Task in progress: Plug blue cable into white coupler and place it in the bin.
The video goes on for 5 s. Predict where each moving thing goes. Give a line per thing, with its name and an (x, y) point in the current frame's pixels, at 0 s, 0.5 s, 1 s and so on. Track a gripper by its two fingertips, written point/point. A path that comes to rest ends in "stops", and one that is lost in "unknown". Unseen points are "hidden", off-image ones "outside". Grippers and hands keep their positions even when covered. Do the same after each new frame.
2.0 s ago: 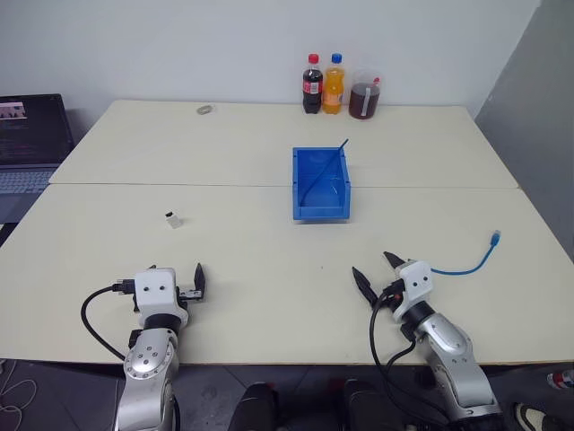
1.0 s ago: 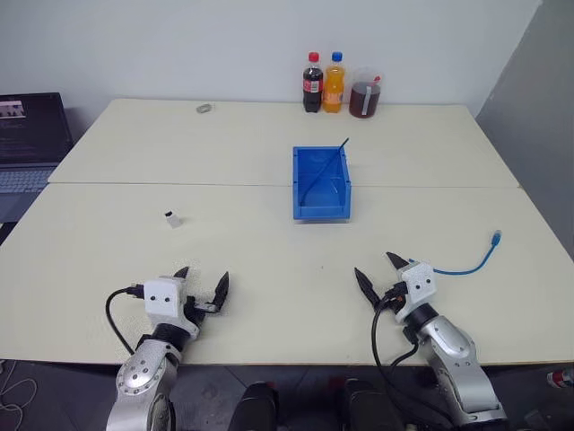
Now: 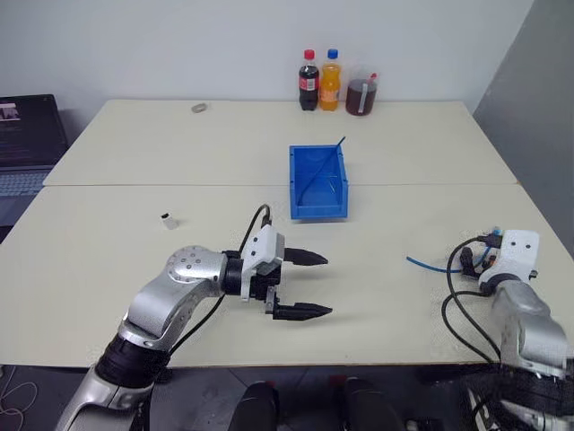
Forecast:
blue ethernet cable: (462, 270) (464, 270) (466, 268) (349, 280) (330, 277) (326, 276) (326, 276) (342, 250) (362, 217) (377, 204) (380, 204)
left gripper: (328, 262)/(333, 310) (325, 263)/(329, 310) (307, 269)/(313, 313) (237, 278)/(252, 314) (226, 265)/(241, 299) (254, 260)/(266, 293) (269, 269)/(275, 289) (281, 259)/(285, 270) (293, 241)/(297, 247) (300, 234)/(304, 239) (299, 233)/(302, 240)
right gripper: (466, 249)/(511, 255) (477, 241)/(498, 248) (451, 234)/(455, 228) (297, 271)/(297, 267) (289, 290)/(286, 268) (309, 301)/(310, 268) (309, 286)/(315, 254) (312, 283)/(320, 255) (315, 279)/(326, 256) (304, 240)/(316, 226) (297, 233)/(304, 225)

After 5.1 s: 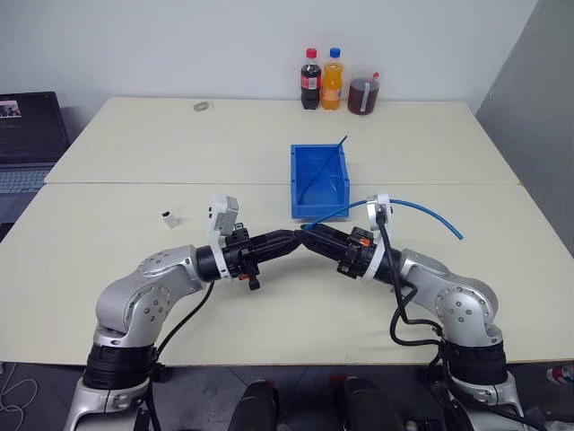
blue ethernet cable: (380, 204) (382, 205) (376, 210) (387, 213) (387, 211) (387, 210) (387, 210) (390, 211) (401, 217) (392, 228) (365, 230)
white coupler: (172, 220) (172, 220) (172, 220) (172, 220) (172, 220) (172, 220) (172, 220) hidden hidden (284, 268) (287, 282)
left gripper: (299, 233)/(301, 240) (298, 235)/(304, 243) (275, 238)/(291, 258) (209, 238)/(243, 253) (165, 230)/(206, 231) (150, 223)/(190, 216) (155, 224)/(184, 214) (171, 221)/(183, 218) (220, 230)/(229, 234) (295, 268)/(296, 281) (298, 283)/(297, 296)
right gripper: (295, 233)/(301, 225) (297, 234)/(301, 228) (294, 242)/(297, 237) (307, 245)/(311, 239) (308, 242)/(312, 236) (309, 241)/(312, 234) (309, 241)/(312, 234) (311, 242)/(315, 235) (318, 252)/(322, 245) (312, 270)/(314, 260) (292, 275)/(294, 264)

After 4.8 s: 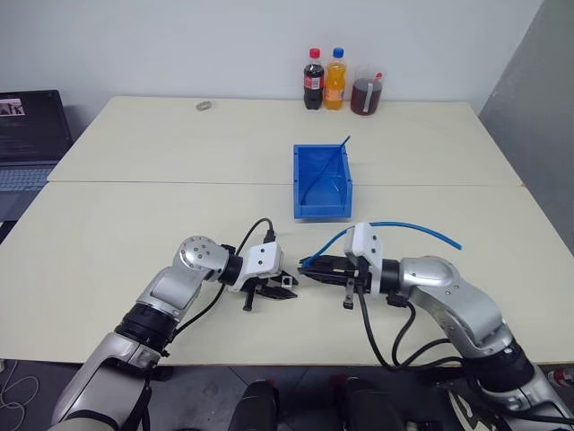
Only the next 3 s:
blue ethernet cable: (376, 226) (348, 235) (341, 234) (334, 232) (324, 232) (328, 234) (363, 193)
white coupler: (287, 282) (286, 283) (286, 283) (286, 283) (284, 286) (285, 287) (295, 248)
left gripper: (299, 283)/(298, 296) (298, 283)/(297, 296) (298, 283)/(297, 296) (298, 283)/(297, 296) (296, 286)/(296, 300) (297, 284)/(298, 300) (278, 251)/(290, 286)
right gripper: (298, 270)/(300, 260) (283, 281)/(286, 270) (281, 282)/(284, 271) (279, 282)/(281, 272) (277, 285)/(280, 275) (280, 286)/(283, 276) (295, 239)/(299, 230)

